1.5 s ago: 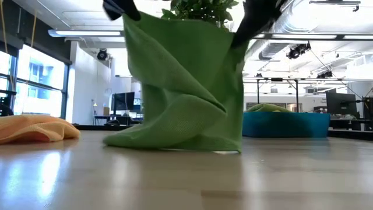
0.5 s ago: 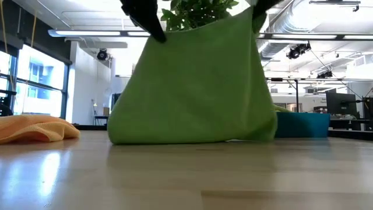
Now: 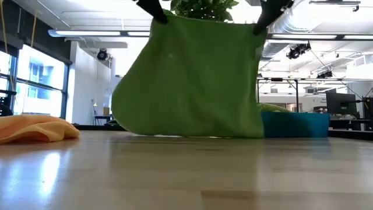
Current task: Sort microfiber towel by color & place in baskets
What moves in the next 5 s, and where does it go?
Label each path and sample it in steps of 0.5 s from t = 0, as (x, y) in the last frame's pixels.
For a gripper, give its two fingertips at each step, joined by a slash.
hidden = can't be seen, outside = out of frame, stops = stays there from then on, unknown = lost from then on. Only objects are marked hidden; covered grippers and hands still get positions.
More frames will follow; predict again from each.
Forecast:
green microfiber towel: (194, 80) (203, 106) (213, 131) (219, 146) (221, 147) (223, 147) (210, 147) (192, 148) (200, 150) stops
robot's left gripper: (166, 19)/(166, 19) (143, 78)/(143, 77) (139, 91)/(138, 88) (144, 75)/(141, 62) (175, 101)/(178, 99) (150, 130)/(152, 131) (92, 133)/(87, 130) outside (78, 101)/(73, 97) (88, 104)/(78, 99) (69, 105)/(34, 99)
robot's right gripper: (254, 35)/(254, 35) (291, 89)/(291, 89) (340, 117)/(340, 117) outside (269, 122)/(268, 121) (275, 142)/(276, 141) (277, 143)/(278, 142) (279, 144)/(279, 143) (305, 146)/(303, 144) (367, 138)/(354, 139) outside

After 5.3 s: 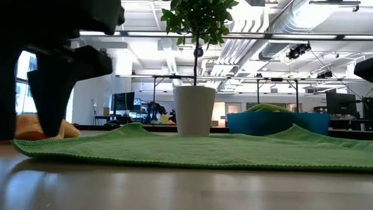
green microfiber towel: (201, 150) (201, 150) (204, 150) (205, 151) (205, 151) (195, 143) (184, 136) (178, 134) (182, 135) (190, 130) (192, 132)
robot's left gripper: (55, 124)/(17, 124) (37, 143)/(0, 148) (22, 148)/(16, 148) (22, 146)/(22, 146) (26, 145)/(25, 145) outside outside (38, 85)/(37, 84) (73, 90)/(73, 90) (104, 81)/(104, 81) (111, 85)/(111, 85)
robot's right gripper: outside outside outside outside outside outside outside (372, 122)/(372, 122) (315, 120)/(315, 120) (284, 105)/(284, 105) (277, 106)/(277, 106)

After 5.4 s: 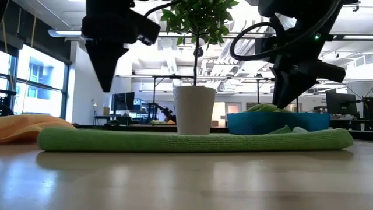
green microfiber towel: (195, 141) (195, 141) (195, 141) (198, 142) (207, 142) (209, 141) (223, 139) (273, 129) (323, 120) (288, 125) (269, 129)
robot's left gripper: (106, 84)/(106, 85) (105, 91)/(100, 91) (91, 125)/(85, 127) (76, 142)/(67, 145) (92, 141)/(86, 144) (94, 141)/(89, 144) (115, 114)/(113, 113) (133, 74)/(134, 69) (135, 50)/(136, 43) stops
robot's right gripper: (280, 108)/(276, 105) (315, 121)/(311, 118) (322, 120)/(324, 123) (314, 122)/(328, 130) (307, 143)/(321, 148) (307, 144)/(313, 147) (320, 145)/(320, 145) outside (338, 77)/(338, 77) (257, 105)/(257, 105) (228, 108)/(228, 108)

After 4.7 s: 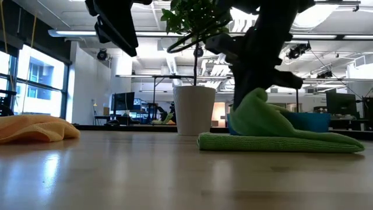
green microfiber towel: (273, 130) (266, 129) (266, 138) (266, 138) (266, 139) (268, 139) (275, 138) (280, 106) (284, 70) (273, 83) (261, 96)
robot's left gripper: (135, 49)/(137, 42) (135, 49)/(137, 42) (135, 50)/(137, 42) (136, 49)/(137, 42) (137, 49)/(137, 42) (138, 49)/(139, 42) (138, 49)/(139, 42) (139, 49)/(139, 43) (147, 55)/(149, 51) (151, 63)/(155, 60) (151, 64)/(155, 60)
robot's right gripper: (239, 111)/(239, 111) (227, 108)/(227, 108) (218, 96)/(226, 105) (253, 108)/(248, 111) (259, 153)/(251, 148) (252, 152)/(248, 148) (262, 145)/(262, 145) (273, 82)/(273, 82) (281, 47)/(281, 47) (277, 54)/(277, 54) (259, 74)/(259, 74)

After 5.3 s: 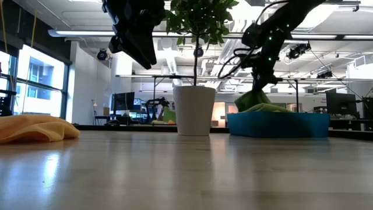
green microfiber towel: (254, 104) (263, 105) (269, 106) (272, 106) (275, 106) (275, 106) (274, 108) (273, 108) (271, 110) (269, 108) (268, 107)
robot's right gripper: (253, 95)/(253, 95) (271, 100)/(271, 100) (272, 99)/(272, 99) (289, 99)/(286, 100) (273, 96)/(272, 97) (280, 83)/(276, 83) (293, 109)/(289, 107) (274, 109)/(270, 107) (278, 119)/(275, 116) (270, 110)/(270, 110) (264, 106)/(264, 106)

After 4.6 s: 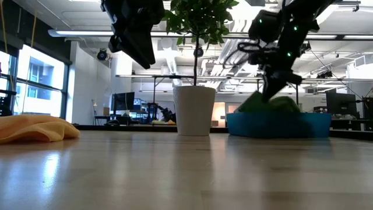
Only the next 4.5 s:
orange microfiber towel: (34, 129) (34, 129) (34, 129) (34, 129) (34, 129) (45, 131) (168, 84) (181, 114) (156, 121) (148, 124)
robot's left gripper: (149, 64)/(154, 60) (149, 64)/(153, 59) (149, 64)/(153, 59) (90, 84)/(89, 80) (21, 111)/(19, 113) (23, 124)/(24, 125) (162, 27)/(162, 27) (172, 34)/(172, 34) (159, 63)/(162, 59) (151, 60)/(154, 51)
robot's right gripper: (264, 104)/(264, 104) (264, 106)/(264, 106) (265, 92)/(264, 92) (265, 61)/(264, 67) (269, 44)/(270, 51) (272, 34)/(272, 41) (268, 43)/(269, 48) (267, 45)/(269, 51) (263, 51)/(267, 59) (239, 110)/(248, 115)

